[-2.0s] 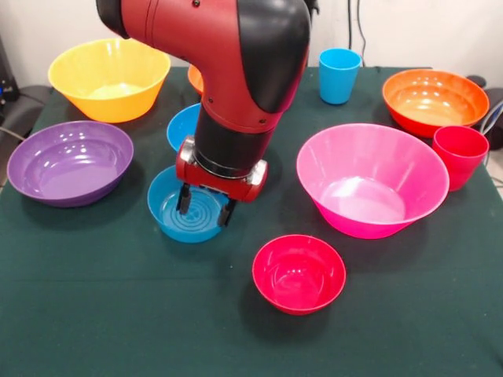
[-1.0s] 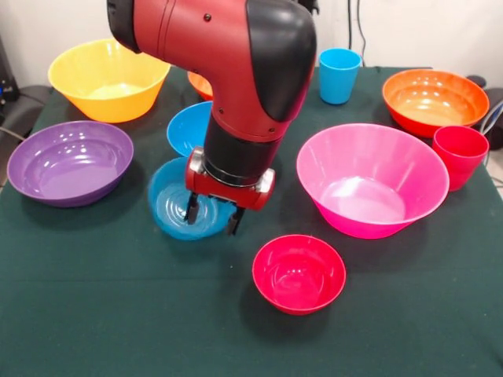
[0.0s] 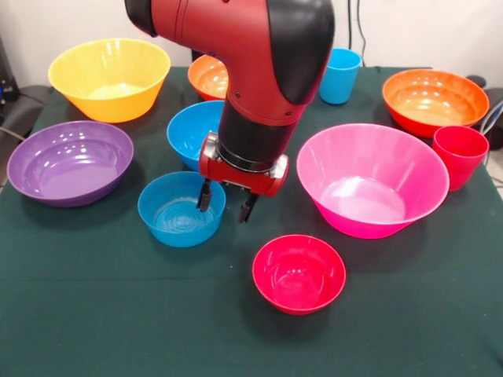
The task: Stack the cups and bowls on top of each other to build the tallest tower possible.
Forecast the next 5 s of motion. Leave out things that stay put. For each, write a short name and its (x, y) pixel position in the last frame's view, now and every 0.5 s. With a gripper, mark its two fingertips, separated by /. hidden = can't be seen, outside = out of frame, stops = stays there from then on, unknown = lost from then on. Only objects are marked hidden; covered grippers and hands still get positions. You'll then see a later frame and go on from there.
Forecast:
translucent blue bowl: (182, 209) (182, 209) (182, 209) (182, 209) (175, 207) (173, 206) (175, 207) (180, 206) (187, 202) (188, 196) (189, 189)
gripper: (238, 220)/(209, 211) (229, 225)/(201, 217) (227, 228)/(200, 220) (227, 227)/(200, 219) (225, 226)/(198, 217) (210, 219)/(210, 219) (213, 222)/(213, 222) (216, 222)/(216, 222) (225, 216)/(225, 216) (229, 211)/(229, 211) (235, 205)/(235, 205)

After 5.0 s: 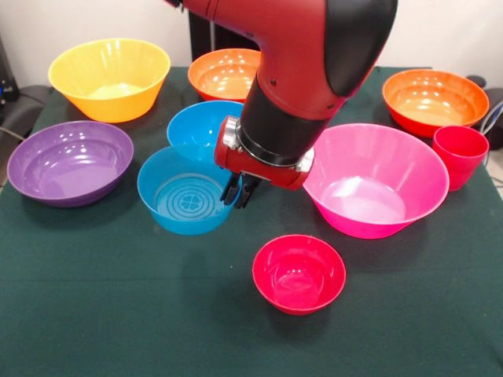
translucent blue bowl: (189, 189) (203, 199) (232, 222) (260, 239) (287, 245) (311, 251) (316, 251) (311, 245) (305, 244) (302, 238) (296, 241)
small red bowl: (299, 274) (299, 274) (299, 274) (286, 270) (296, 274) (303, 269) (307, 268) (302, 274) stops
gripper: (235, 205)/(235, 205) (248, 213)/(248, 213) (277, 239)/(277, 239) (300, 263)/(300, 263) (323, 266)/(323, 266) (352, 272)/(352, 272) (357, 272)/(357, 272) (352, 266)/(352, 266) (348, 268)/(348, 268) (344, 262)/(344, 262) (337, 264)/(337, 264)

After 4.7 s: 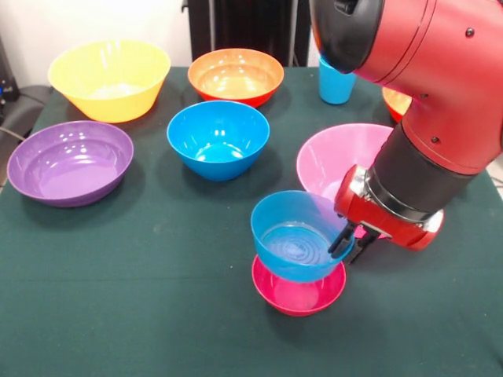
translucent blue bowl: (303, 236) (292, 245) (288, 249) (301, 264) (312, 264) (318, 259) (316, 252) (317, 254) (307, 270) (303, 275) (303, 273)
small red bowl: (299, 276) (297, 272) (298, 272) (307, 279) (312, 277) (315, 271) (312, 264) (313, 265) (303, 280) (299, 284) (299, 283)
gripper: (343, 260)/(343, 260) (332, 268)/(332, 268) (327, 272)/(327, 272) (342, 287)/(342, 287) (358, 300)/(358, 300) (361, 279)/(361, 279) (358, 274)/(358, 274) (358, 277)/(358, 277) (348, 296)/(348, 296) stops

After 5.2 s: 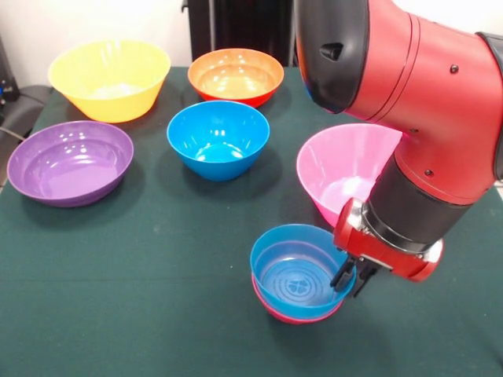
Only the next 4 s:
translucent blue bowl: (303, 271) (306, 262) (306, 258) (304, 261) (303, 264) (302, 265) (296, 264) (279, 260) (281, 258)
small red bowl: (299, 282) (301, 274) (300, 268) (299, 271) (298, 273) (297, 274) (292, 274) (278, 272) (278, 269)
gripper: (345, 294)/(345, 294) (347, 282)/(347, 282) (345, 280)/(345, 280) (343, 289)/(343, 289) (342, 292)/(342, 292) (340, 291)/(340, 291) (339, 289)/(339, 289) (339, 290)/(310, 275) (331, 286)/(302, 271)

